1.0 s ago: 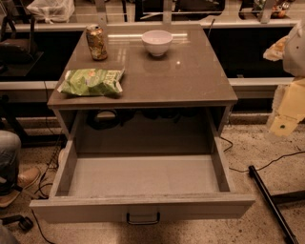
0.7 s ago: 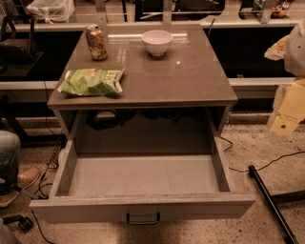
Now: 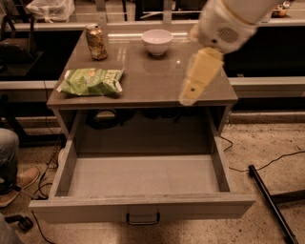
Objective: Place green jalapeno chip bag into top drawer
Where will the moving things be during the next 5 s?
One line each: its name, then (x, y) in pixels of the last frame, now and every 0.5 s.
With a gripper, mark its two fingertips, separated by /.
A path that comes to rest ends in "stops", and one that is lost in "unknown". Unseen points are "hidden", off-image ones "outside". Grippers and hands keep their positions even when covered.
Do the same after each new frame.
robot gripper with yellow fingers: (186, 103)/(189, 36) (134, 94)/(135, 38) (112, 98)/(112, 41) (103, 107)/(104, 54) (98, 107)/(102, 60) (96, 102)/(101, 62) (93, 97)/(101, 63) (95, 98)/(103, 66) (97, 99)/(105, 69) (105, 90)/(106, 76) (114, 81)/(112, 72)

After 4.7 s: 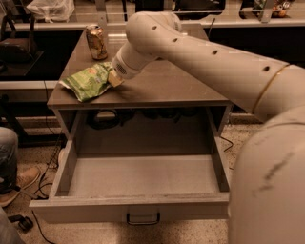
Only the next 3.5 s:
green jalapeno chip bag: (91, 81) (98, 82) (108, 97) (113, 120) (106, 148) (110, 152) (115, 155) (118, 157)
robot gripper with yellow fingers: (111, 84)/(109, 74) (116, 80)/(113, 71) (124, 91)/(122, 83) (127, 114)/(126, 105) (117, 145)/(117, 137) (121, 149)/(121, 141) (126, 153)/(126, 145) (129, 155)/(129, 148)

